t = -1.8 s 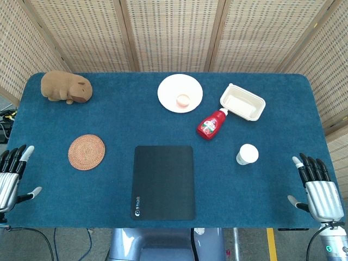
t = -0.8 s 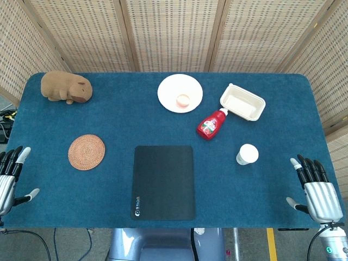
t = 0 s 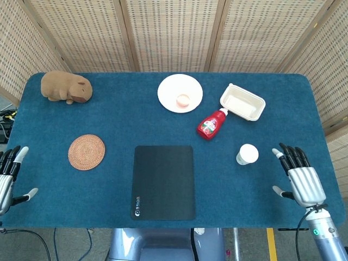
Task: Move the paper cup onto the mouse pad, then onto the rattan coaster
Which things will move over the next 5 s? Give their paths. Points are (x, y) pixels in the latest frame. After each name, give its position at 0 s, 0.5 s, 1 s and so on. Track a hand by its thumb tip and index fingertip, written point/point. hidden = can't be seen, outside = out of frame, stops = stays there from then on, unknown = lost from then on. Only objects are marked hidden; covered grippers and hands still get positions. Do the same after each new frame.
white paper cup: (247, 154) (247, 154) (247, 154) (247, 154) (248, 156) (238, 155) (212, 156) (177, 165) (162, 166) (158, 164) (158, 164)
right robot hand: (273, 187)/(273, 150) (253, 170)/(247, 140) (247, 167)/(241, 138) (249, 167)/(243, 139) (250, 167)/(245, 142) (242, 165)/(237, 142) (216, 166)/(208, 143) (183, 173)/(171, 152) (167, 175)/(154, 156) (172, 175)/(154, 144) (210, 167)/(197, 133)

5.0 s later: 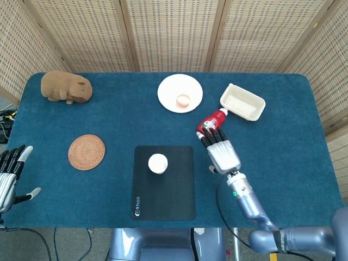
white paper cup: (158, 164) (158, 164) (158, 164) (158, 164) (158, 164) (158, 164) (158, 164) (158, 164) (157, 167) (150, 164) (116, 149)
left robot hand: (40, 189)/(32, 147) (46, 190)/(41, 148) (63, 182)/(67, 141) (85, 173)/(97, 133) (112, 168)/(133, 132) (136, 172)/(160, 139) (142, 174)/(166, 142) (146, 173)/(165, 149) (147, 174)/(163, 153) (141, 170)/(155, 150) (108, 158)/(118, 135)
right robot hand: (210, 167)/(197, 133) (260, 181)/(259, 144) (266, 183)/(269, 146) (272, 184)/(278, 147) (277, 182)/(287, 145) (283, 180)/(295, 143) (285, 180)/(299, 142) (286, 179)/(300, 142) (285, 180)/(300, 142) (285, 180)/(299, 142) (283, 181)/(295, 143)

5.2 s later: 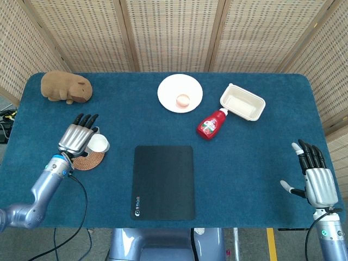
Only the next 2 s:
white paper cup: (98, 143) (75, 145) stops
left robot hand: (90, 152)/(98, 129) (69, 153)/(73, 131) (72, 157)/(82, 127) (72, 155)/(79, 119) (61, 166)/(58, 127)

